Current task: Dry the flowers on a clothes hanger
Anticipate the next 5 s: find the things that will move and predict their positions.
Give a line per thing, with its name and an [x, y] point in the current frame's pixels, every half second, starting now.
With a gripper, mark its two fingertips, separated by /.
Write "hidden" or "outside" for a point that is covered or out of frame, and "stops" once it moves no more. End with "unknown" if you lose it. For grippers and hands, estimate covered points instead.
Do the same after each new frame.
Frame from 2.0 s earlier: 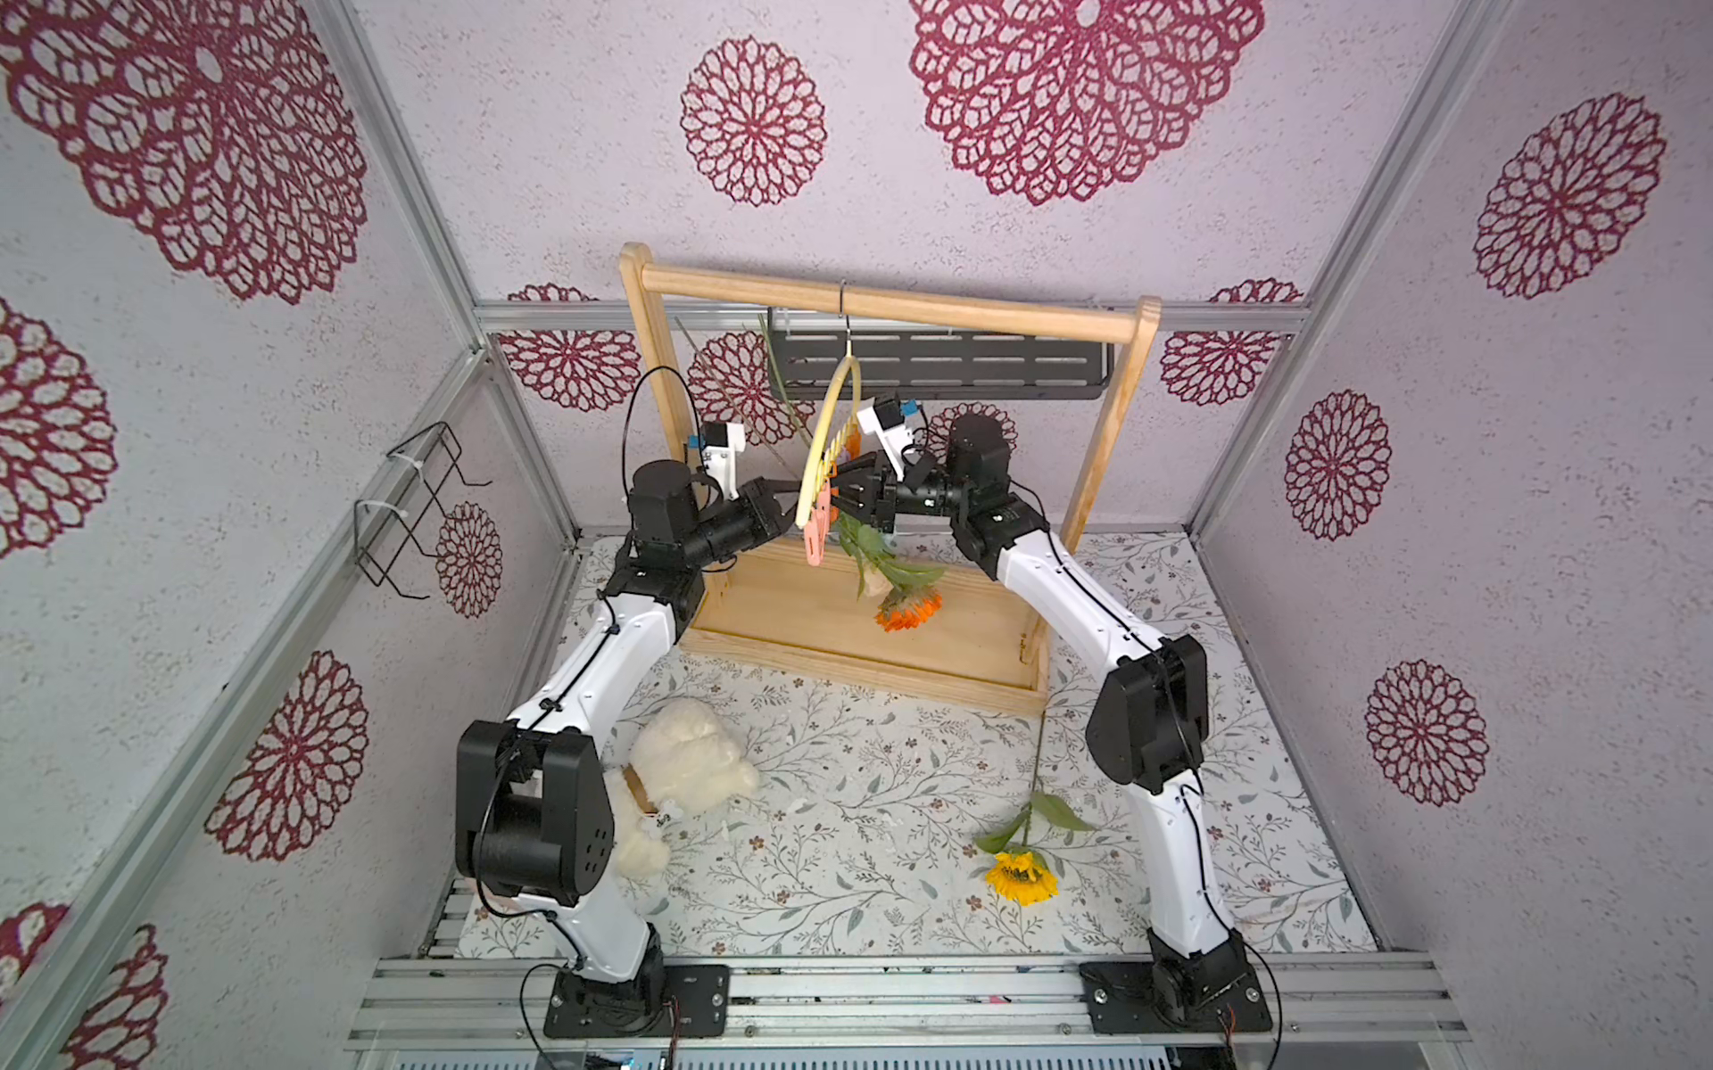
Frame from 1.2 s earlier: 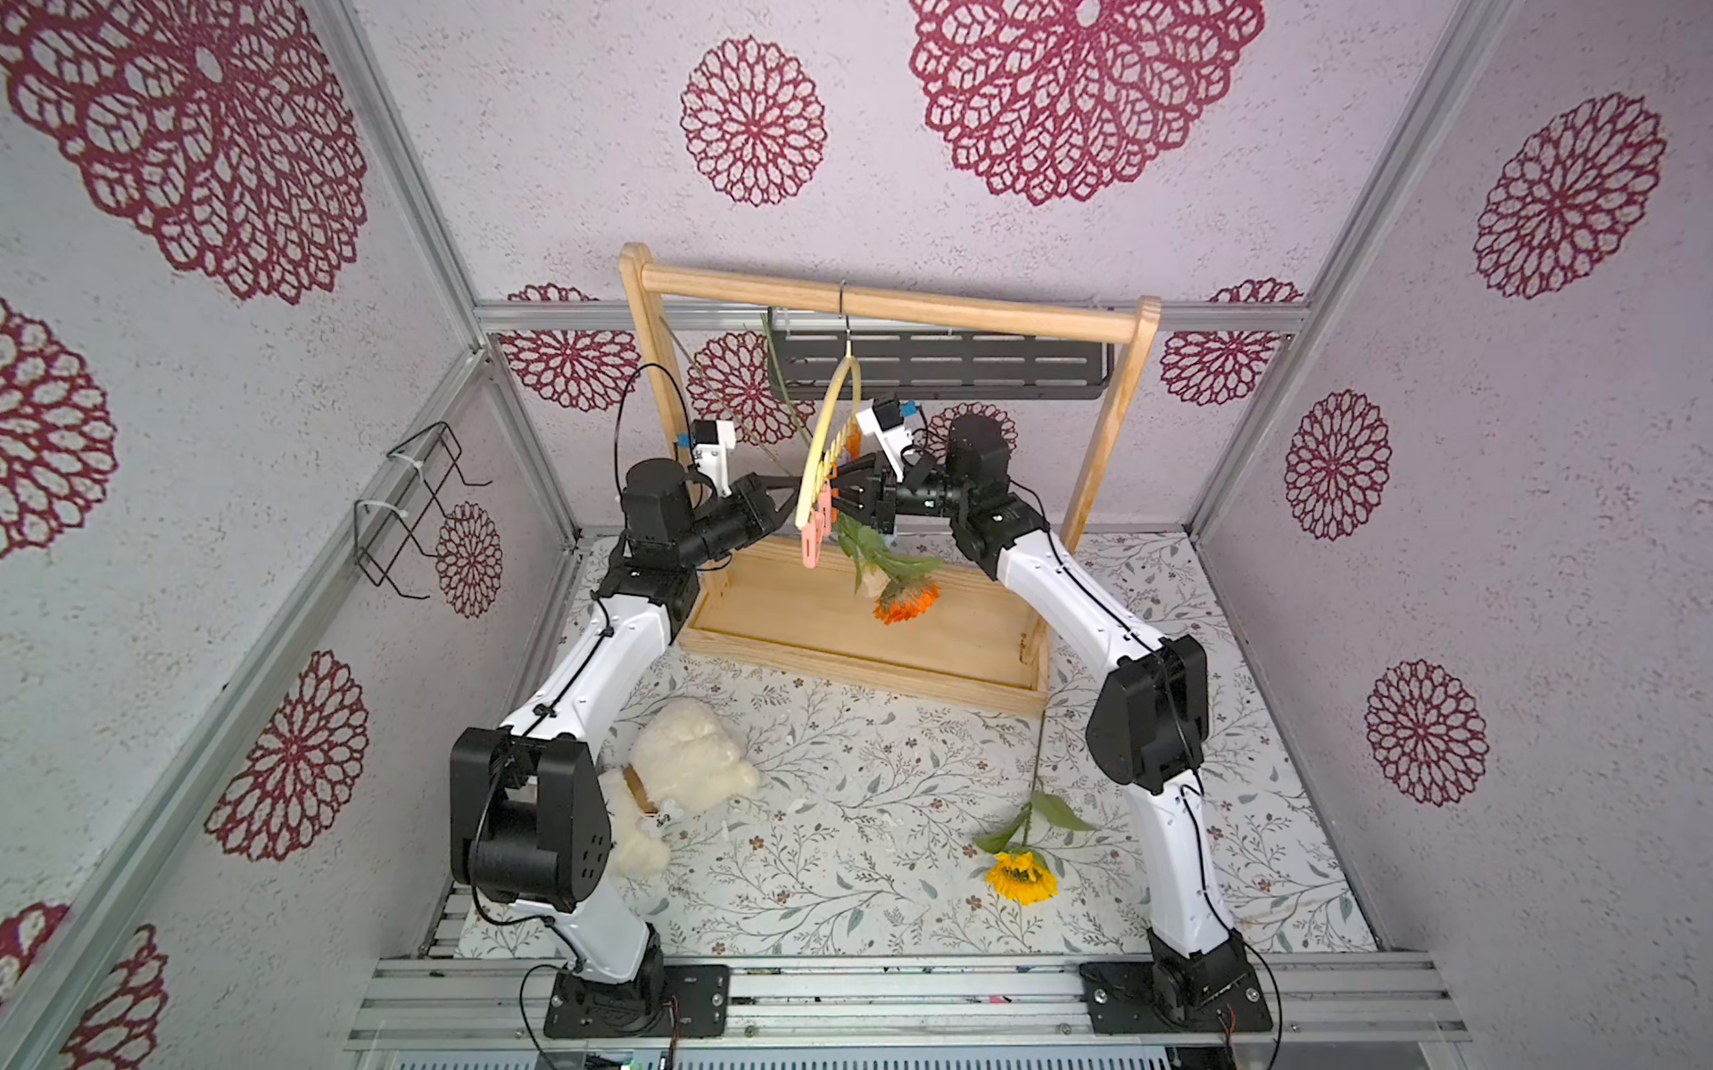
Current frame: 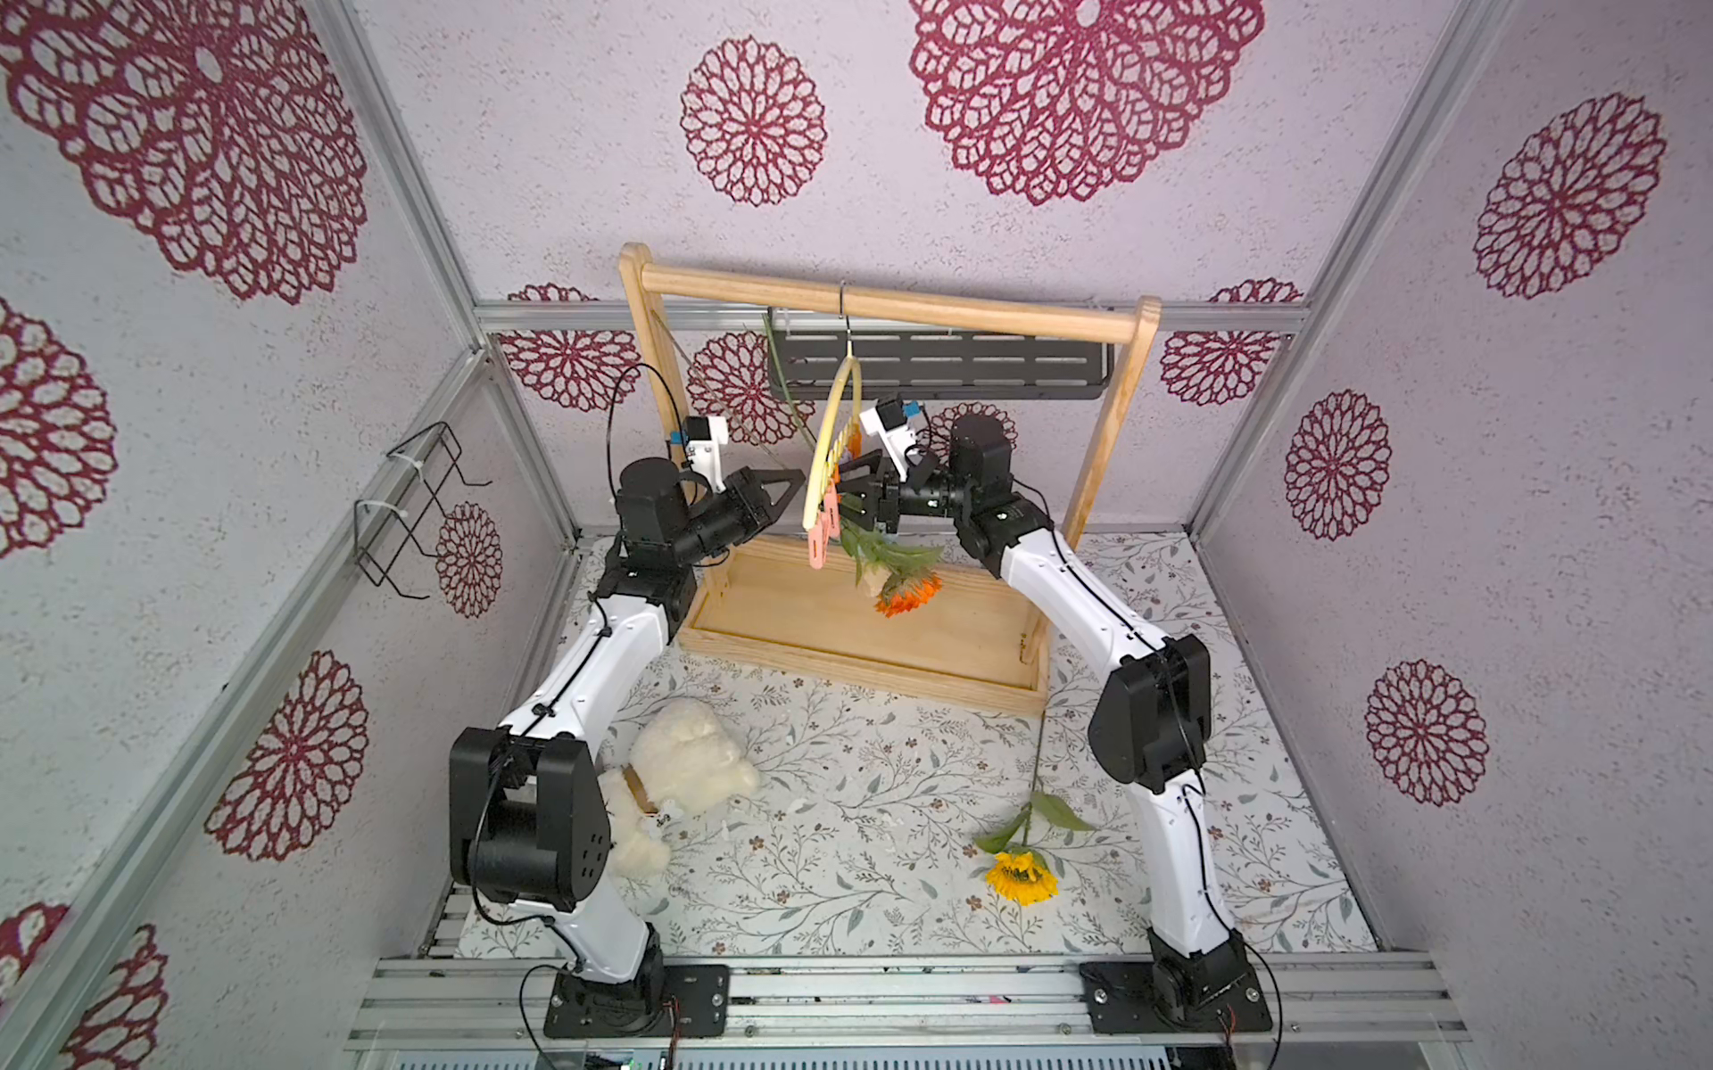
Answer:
yellow sunflower with green stem: [1031, 824] [1031, 824] [1031, 824] [1031, 824] [1031, 824] [1031, 824] [1031, 824] [1034, 815] [1038, 800] [1017, 777] [990, 768]
robot's left gripper: [799, 477]/[800, 475] [797, 477]/[803, 472] [794, 479]/[805, 470] [771, 523]/[797, 504] [732, 592]/[777, 574] [723, 625]/[773, 608] [725, 637]/[774, 616] [725, 635]/[774, 613] [744, 630]/[790, 614] [812, 629]/[852, 658] [885, 651]/[907, 700]
robot's right gripper: [818, 493]/[825, 475] [823, 497]/[834, 476] [852, 506]/[865, 483] [905, 559]/[922, 533] [977, 635]/[1010, 617] [1020, 743]/[1055, 756] [1022, 771]/[1045, 780] [1039, 770]/[1040, 771] [1042, 731]/[1044, 731] [1002, 696]/[1003, 695] [959, 716]/[960, 715]

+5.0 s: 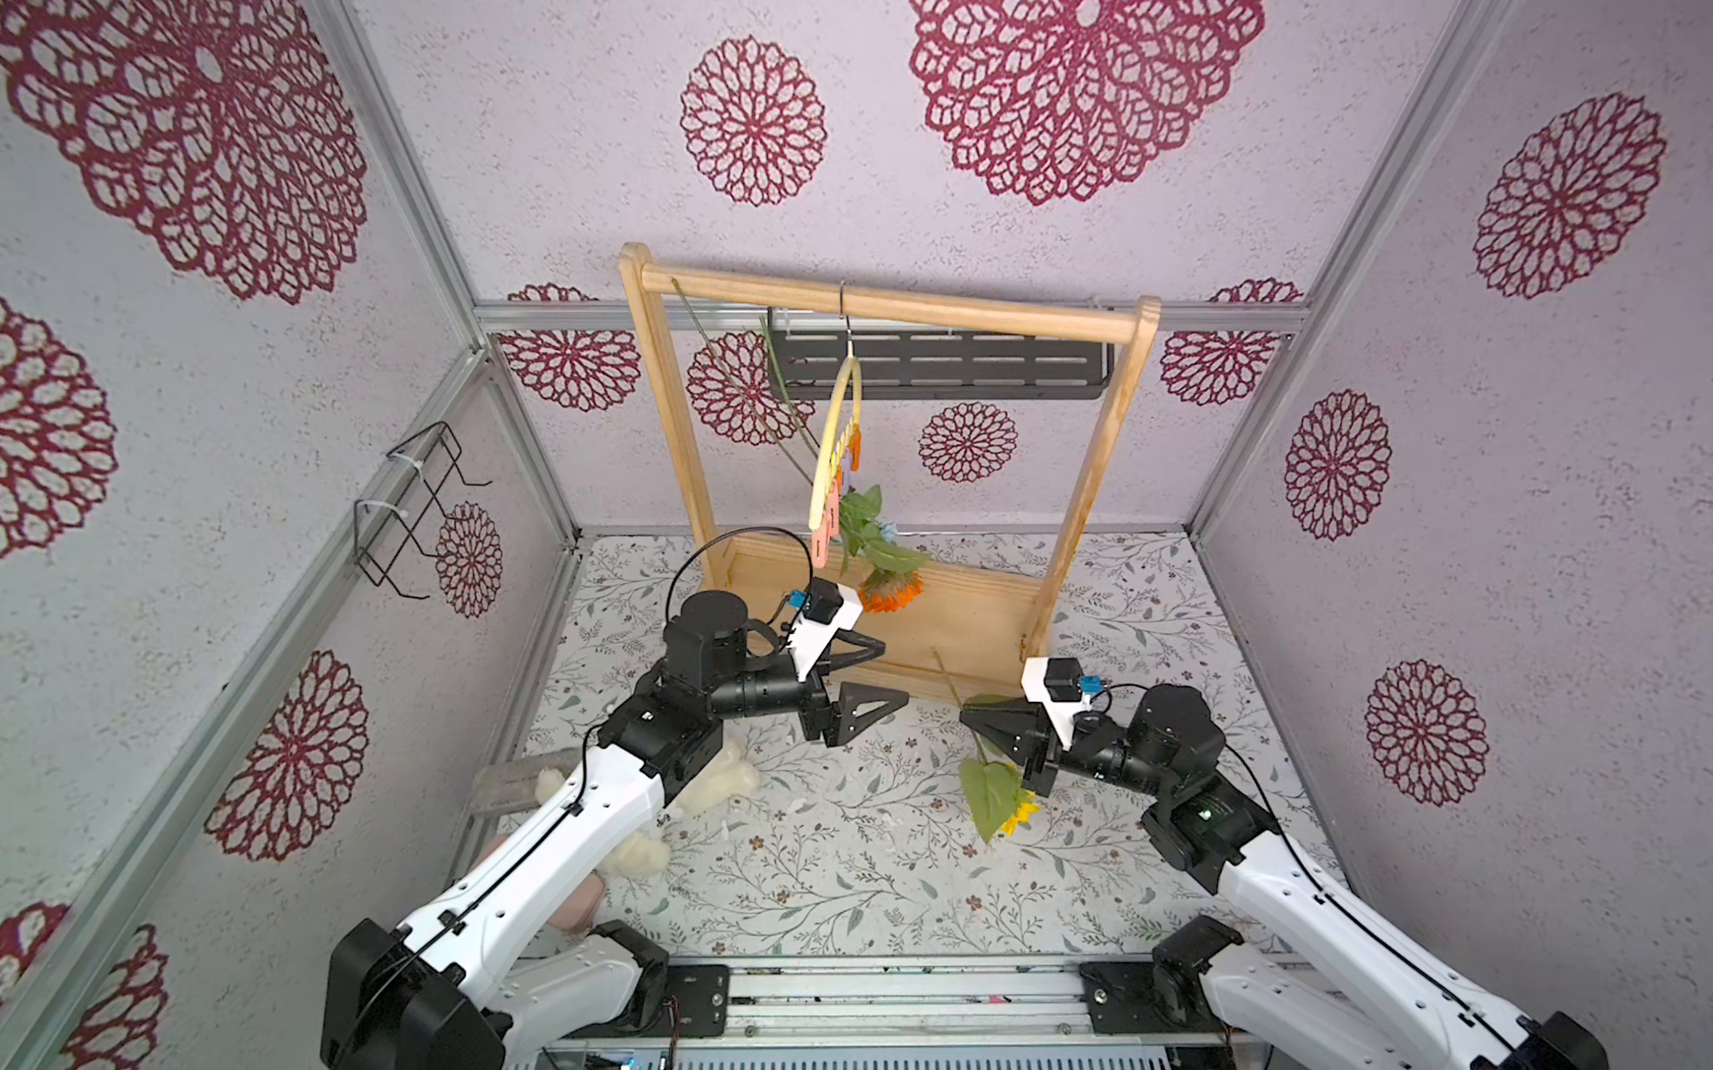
yellow sunflower with green stem: [990, 768] [974, 760] [974, 754] [973, 753] [971, 752] [962, 752] [928, 752] [846, 752] [798, 687] [805, 644] [816, 618]
robot's left gripper: [885, 651]/[907, 700] [928, 664]/[941, 700] [937, 665]/[946, 703] [939, 671]/[946, 711] [948, 685]/[951, 708] [950, 693]/[950, 697] [930, 698]/[931, 702] [836, 703]/[838, 707] [755, 627]/[758, 628] [753, 558]/[756, 559] [766, 543]/[768, 544]
robot's right gripper: [959, 716]/[960, 715] [944, 719]/[945, 717] [951, 712]/[951, 710] [951, 709]/[952, 708] [946, 708]/[946, 706] [944, 708]/[944, 706] [936, 745]/[945, 697] [932, 672]/[943, 631] [903, 615]/[914, 586] [875, 570]/[887, 546] [840, 569]/[848, 535]

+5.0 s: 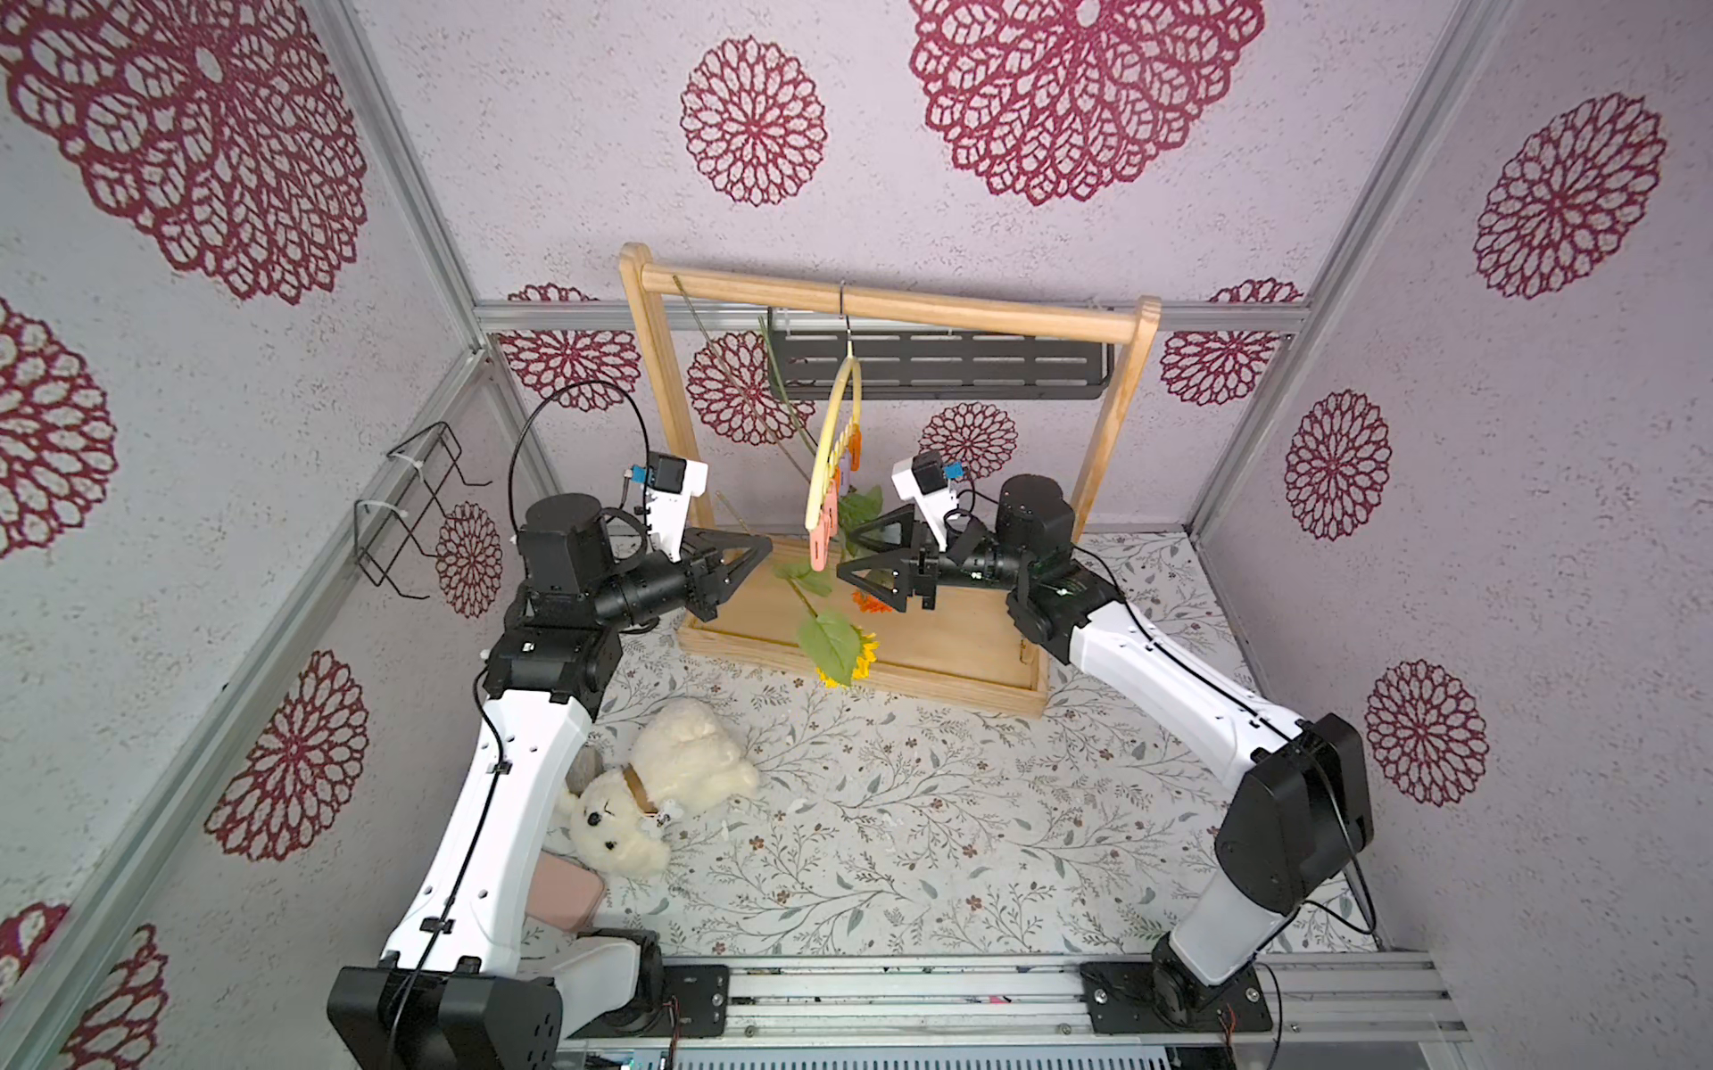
yellow sunflower with green stem: [816, 618] [827, 629] [835, 629] [837, 629] [838, 629] [838, 628] [840, 620] [844, 605] [848, 606] stops
robot's left gripper: [766, 543]/[768, 544] [774, 548]/[777, 549] [782, 550]/[784, 551] [783, 549]/[785, 550] [784, 550]/[785, 551] [784, 549]/[785, 551] [782, 542]/[784, 543] [783, 519]/[785, 520] stops
robot's right gripper: [840, 569]/[848, 535] [831, 576]/[840, 540] [808, 550]/[822, 516] [801, 540]/[816, 513] [800, 537]/[814, 513] [801, 532]/[814, 510] [803, 533]/[807, 523] [807, 541]/[810, 531] stops

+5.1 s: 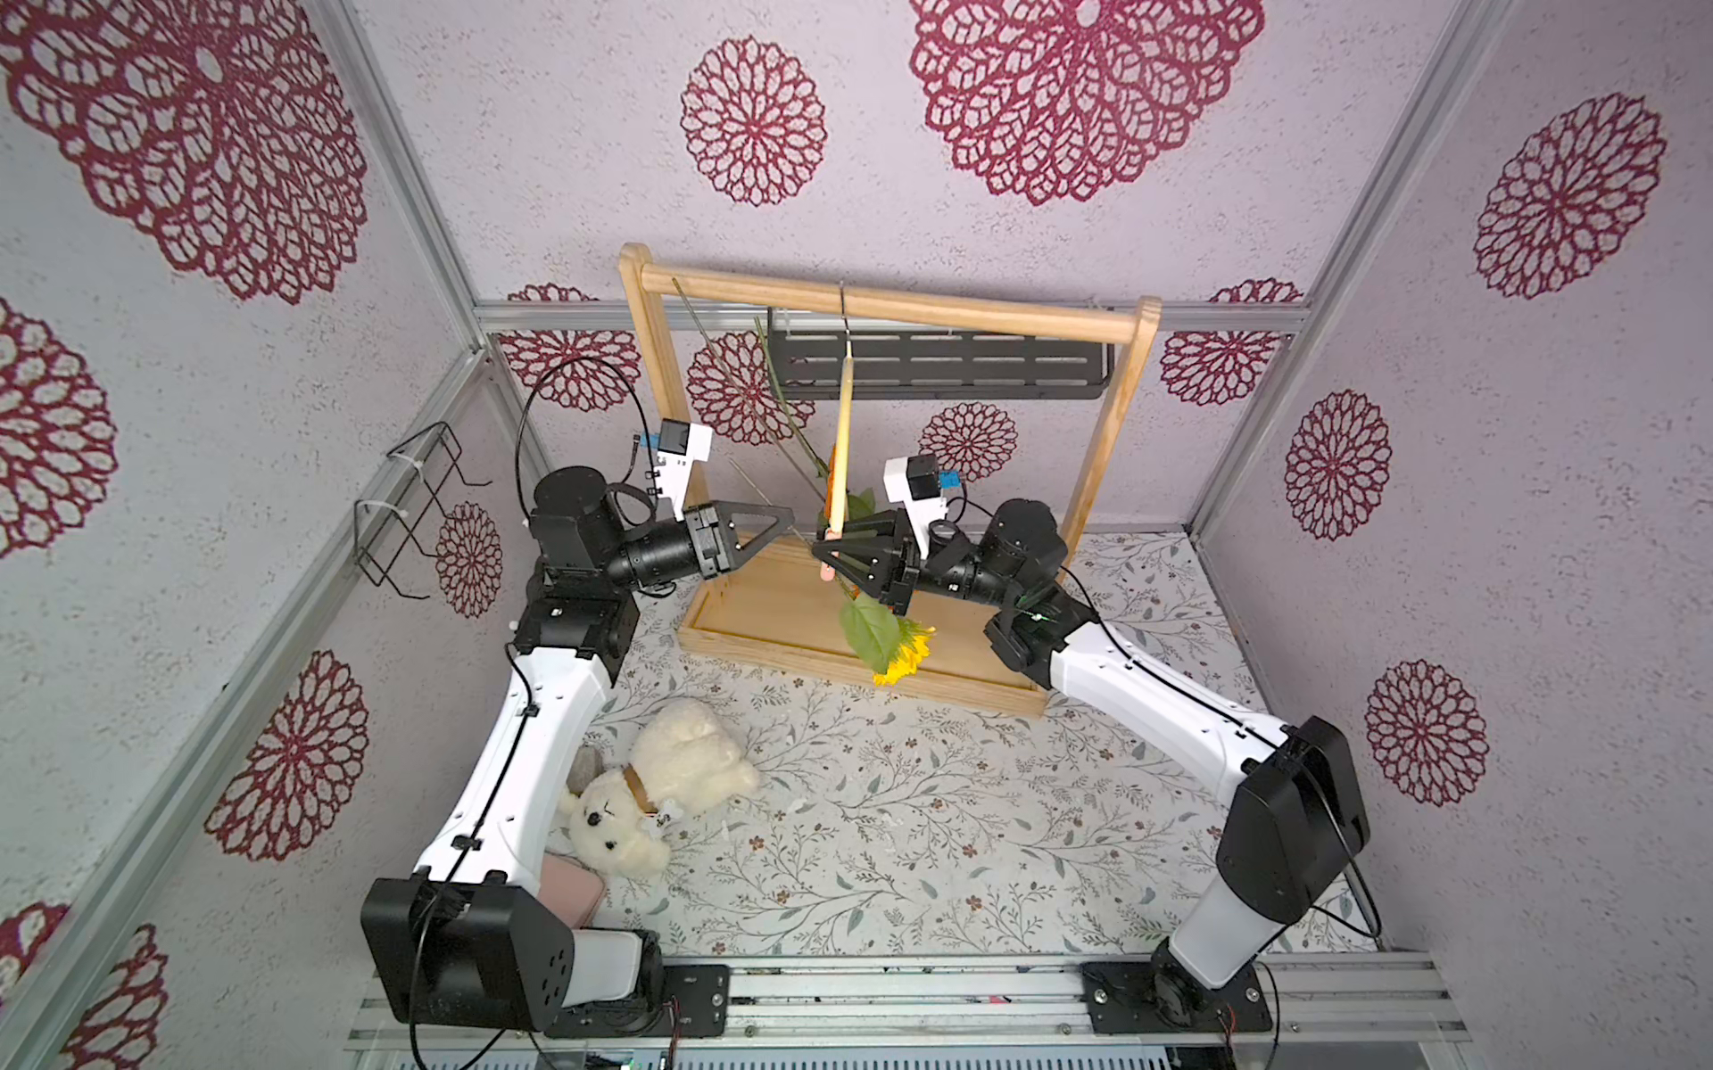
robot's left gripper: [788, 516]/[789, 516] [788, 513]/[789, 513] [788, 517]/[790, 517] [784, 520]/[794, 522] [764, 534]/[794, 548] [713, 624]/[764, 640] [612, 652]/[680, 628] [607, 684]/[676, 670] [624, 665]/[692, 659] [602, 671]/[668, 660] [597, 662]/[662, 648]
robot's right gripper: [815, 545]/[818, 533] [815, 547]/[820, 529] [814, 559]/[824, 524] [828, 572]/[840, 530] [873, 610]/[887, 555] [968, 663]/[1018, 604] [1095, 668]/[1171, 670] [1079, 691]/[1146, 689] [1086, 678]/[1153, 676] stops

